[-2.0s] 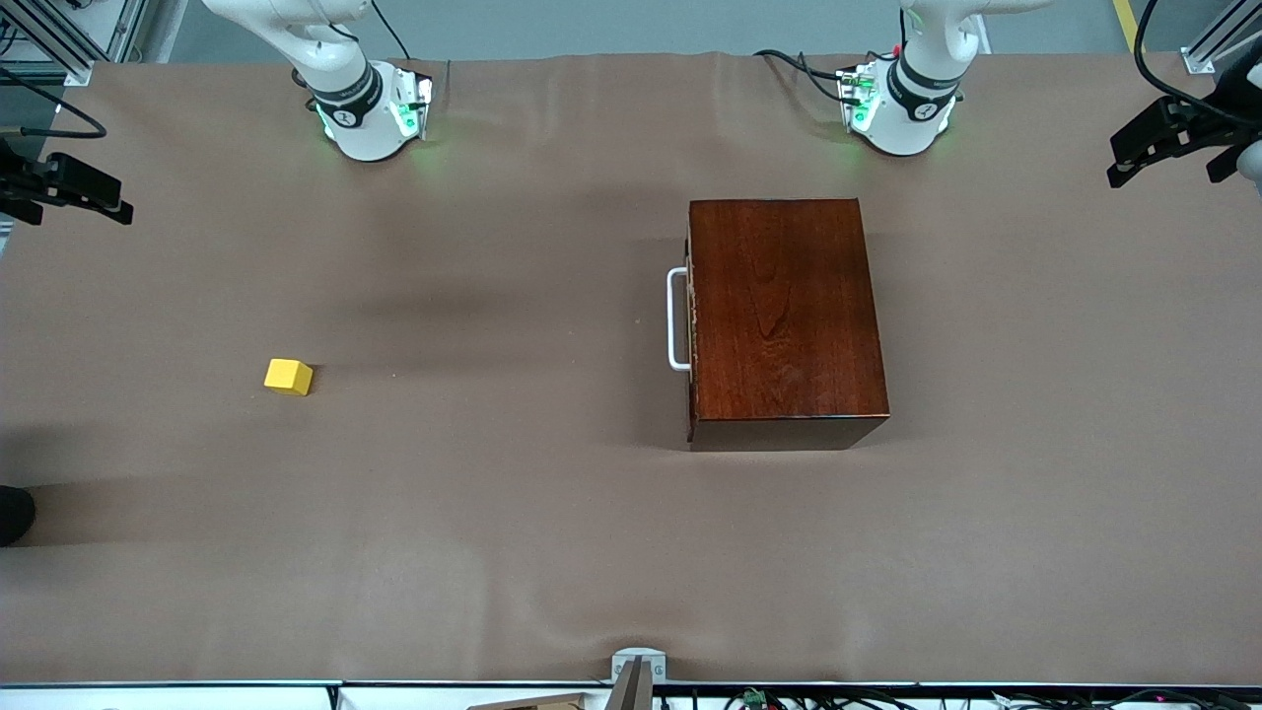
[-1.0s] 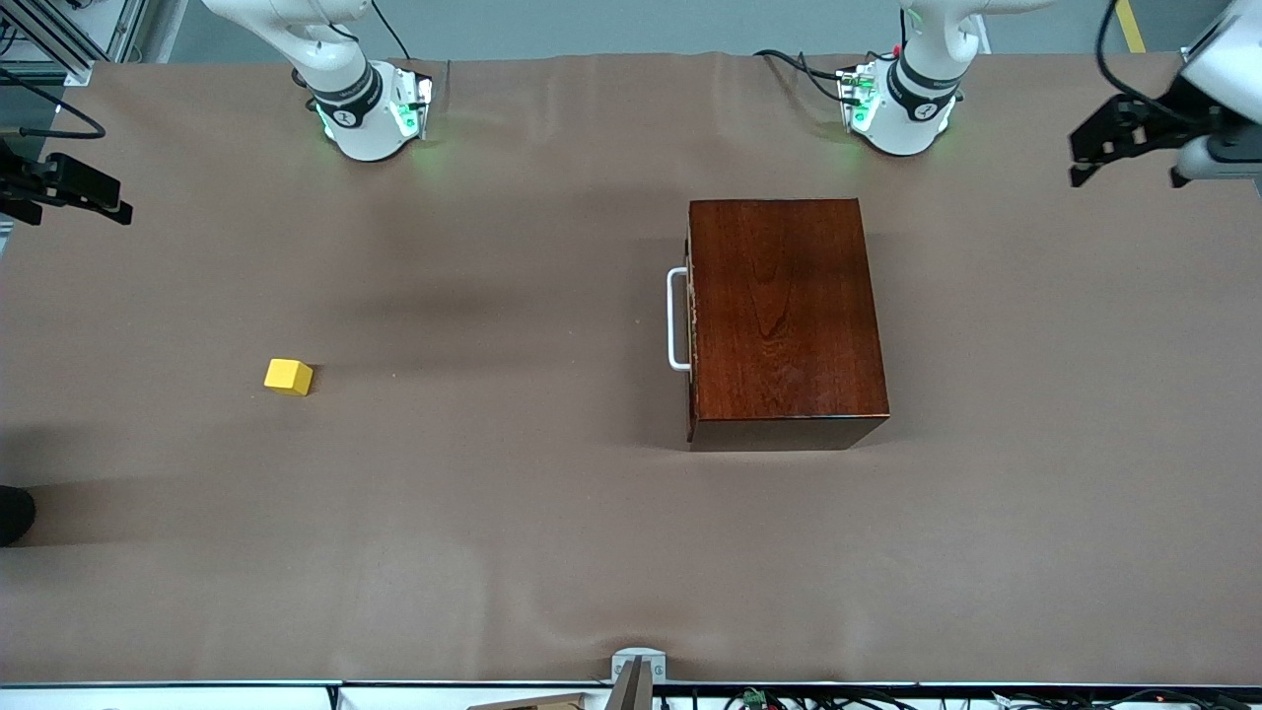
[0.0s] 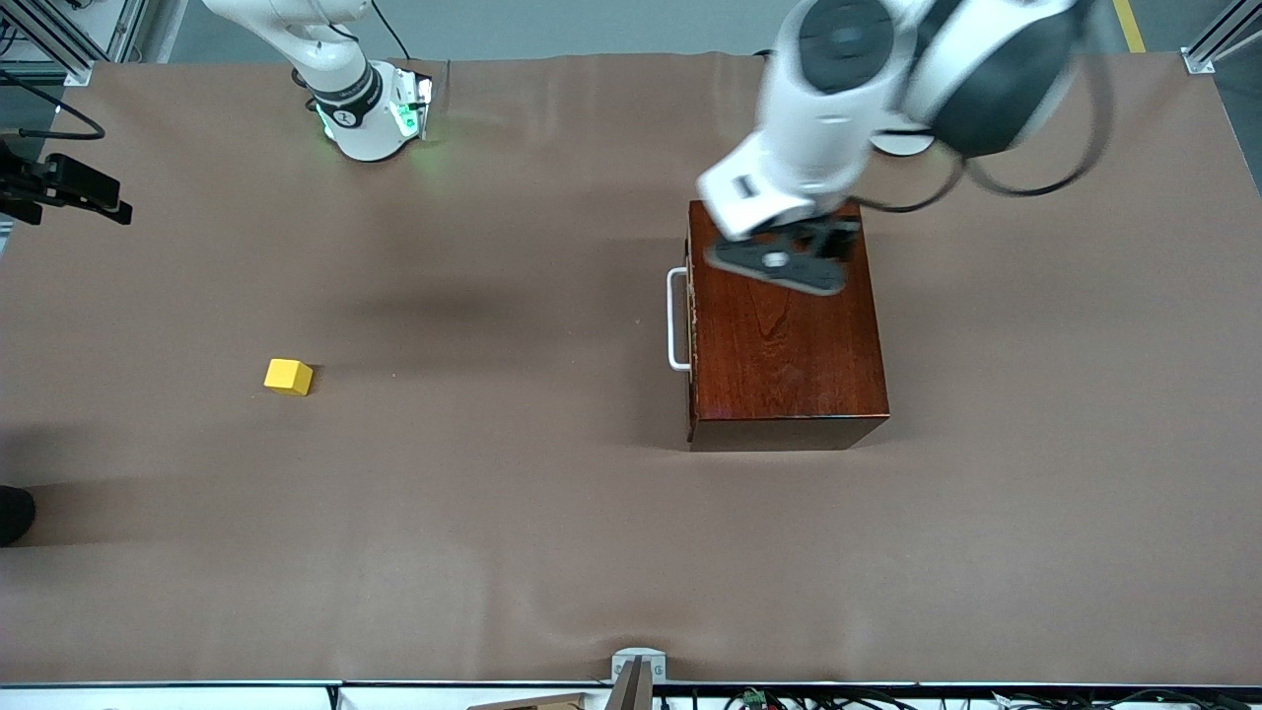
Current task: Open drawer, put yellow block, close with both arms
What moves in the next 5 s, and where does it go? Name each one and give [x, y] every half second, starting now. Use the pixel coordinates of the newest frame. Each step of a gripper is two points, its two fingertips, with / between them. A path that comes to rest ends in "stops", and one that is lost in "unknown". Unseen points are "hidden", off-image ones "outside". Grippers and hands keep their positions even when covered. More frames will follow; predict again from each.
wooden drawer with white handle: [769, 321] [769, 321] [769, 321] [769, 321] [767, 321] [764, 321] [760, 321] [746, 321] [724, 321] [706, 321] [696, 321]
robot's left gripper: [738, 241]/[810, 260] [642, 268]/[705, 277] [613, 286]/[671, 290] [613, 301]/[668, 298] [620, 310]/[672, 302] [625, 319]/[677, 308] [618, 329]/[669, 316] [585, 331]/[637, 318] [566, 332]/[619, 317] [542, 328]/[595, 316] [536, 327]/[590, 315]

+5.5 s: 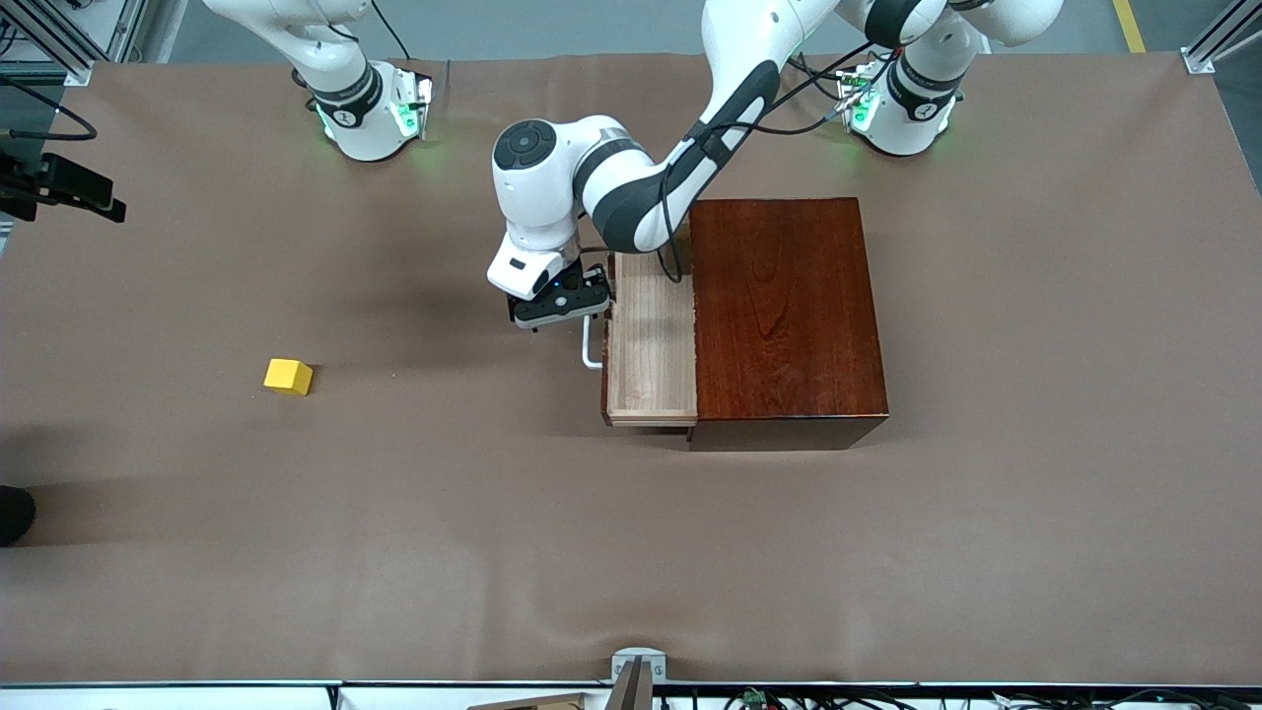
robot's left gripper: [535, 327]/[589, 314] [519, 324]/[574, 312] [525, 324]/[579, 311] [532, 325]/[588, 308] [553, 305]/[618, 282] [729, 303]/[798, 266] [945, 306]/[1030, 277] [1069, 284]/[1166, 266] [1061, 221]/[1156, 213] [1041, 192]/[1130, 188] [1038, 206]/[1125, 203]
robot's right gripper: [37, 213]/[120, 214] [41, 217]/[123, 218] [58, 245]/[135, 247] [70, 283]/[144, 286] [81, 316]/[150, 323] [135, 343]/[196, 352] [167, 356]/[224, 365] [204, 362]/[257, 370] [239, 368]/[289, 375] [251, 372]/[299, 377] [269, 373]/[301, 376]

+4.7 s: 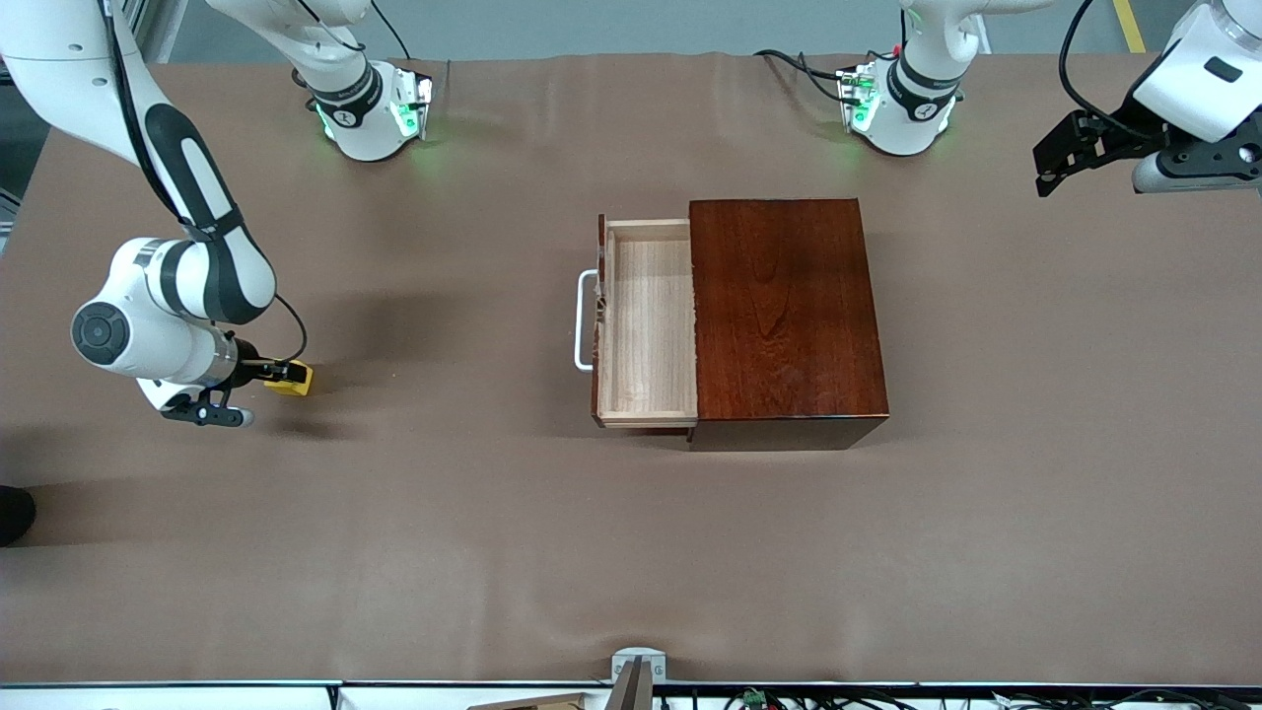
yellow block: [290, 379] [286, 374] [281, 358] [304, 339] [377, 318] [456, 294] [523, 282] [586, 275] [627, 278] [634, 287] [637, 292]
robot's left gripper: [1042, 190]/[1131, 187] [1036, 225]/[1121, 221] [1113, 241]/[1201, 234] [1117, 242]/[1205, 234] [1127, 239]/[1215, 230] [1132, 236]/[1219, 227] [1127, 237]/[1217, 233] [1126, 236]/[1216, 232] [1120, 233]/[1209, 231] [1114, 235]/[1202, 233] [1096, 237]/[1183, 237]
robot's right gripper: [258, 372]/[299, 377] [271, 371]/[300, 374] [251, 352]/[282, 355] [280, 332]/[311, 340] [360, 307]/[389, 326] [450, 279]/[472, 306] [526, 265]/[539, 297] [594, 259]/[602, 290] [627, 265]/[634, 295] [631, 274]/[638, 304] [634, 277]/[641, 307]

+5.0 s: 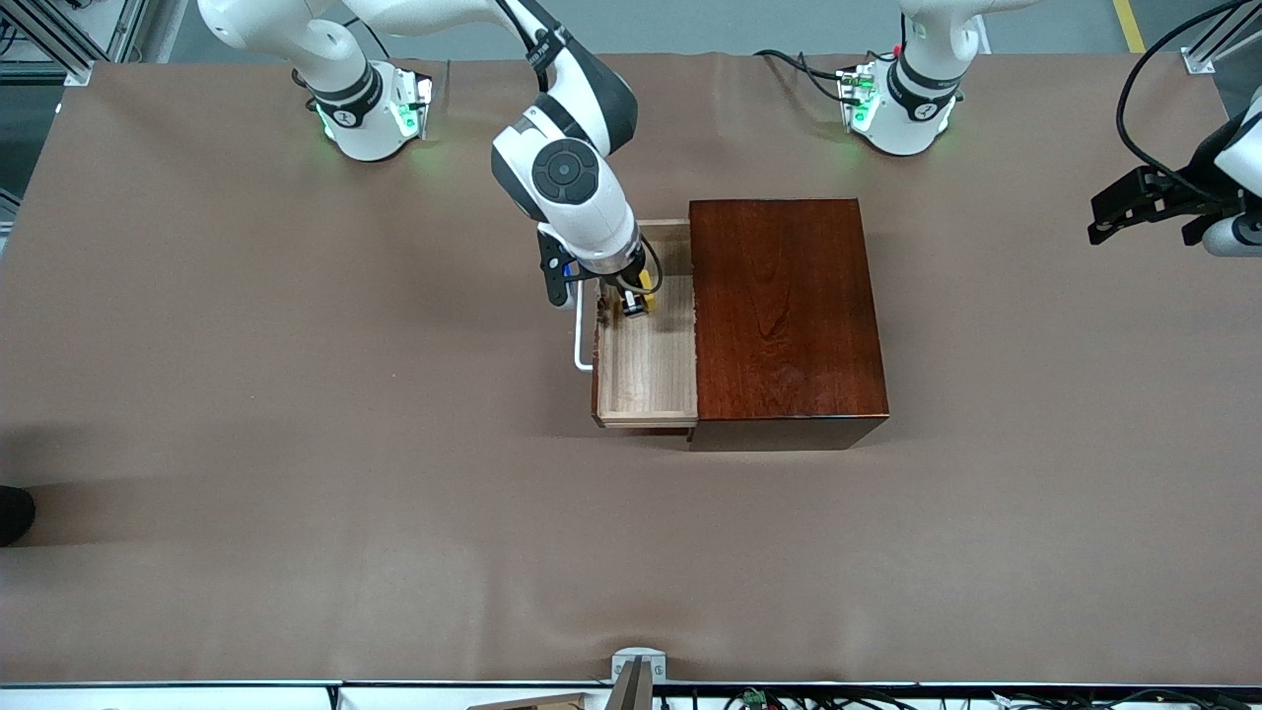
yellow block: [637, 292] [637, 294] [635, 297] [635, 298] [635, 298] [635, 298] [635, 298] [636, 296] [643, 294] [664, 294] [696, 294]
wooden drawer with white handle: [678, 321] [678, 321] [678, 321] [678, 321] [678, 321] [678, 321] [678, 321] [679, 321] [685, 319] [708, 320] [746, 321]
robot's left gripper: [1095, 238]/[1183, 238] [1095, 239]/[1182, 239] [975, 237]/[1059, 236] [756, 251]/[829, 244] [612, 278]/[674, 259] [530, 310]/[582, 284] [515, 331]/[556, 301] [534, 345]/[567, 309] [546, 344]/[574, 304] [573, 348]/[598, 304] [624, 342]/[643, 294]
robot's right gripper: [634, 278]/[641, 307] [633, 275]/[642, 313] [602, 271]/[611, 329] [532, 275]/[561, 329] [435, 274]/[480, 324] [343, 261]/[400, 304] [247, 242]/[318, 270] [167, 213]/[245, 229] [98, 203]/[179, 205] [67, 196]/[152, 193] [52, 193]/[137, 190]

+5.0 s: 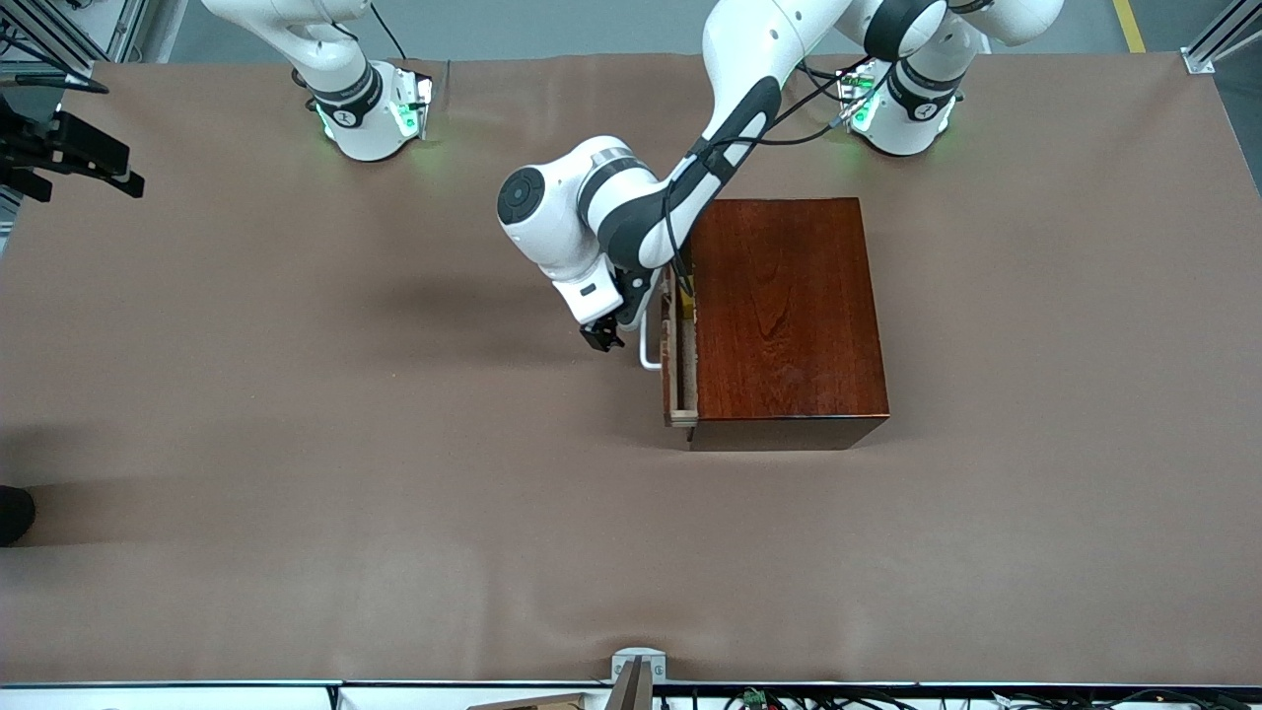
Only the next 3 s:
wooden drawer with white handle: [743, 321] [769, 321] stops
robot's left gripper: [620, 342]/[639, 295] [652, 344]/[666, 294] [634, 348]/[656, 298] [697, 365]/[741, 313] [870, 360]/[939, 320] [1037, 320]/[1122, 294] [1110, 255]/[1203, 247]
robot's right gripper: [54, 193]/[139, 189] [45, 194]/[130, 191] [48, 195]/[133, 191] [49, 195]/[134, 191] [50, 195]/[135, 191] [52, 199]/[137, 195] [64, 219]/[146, 216]

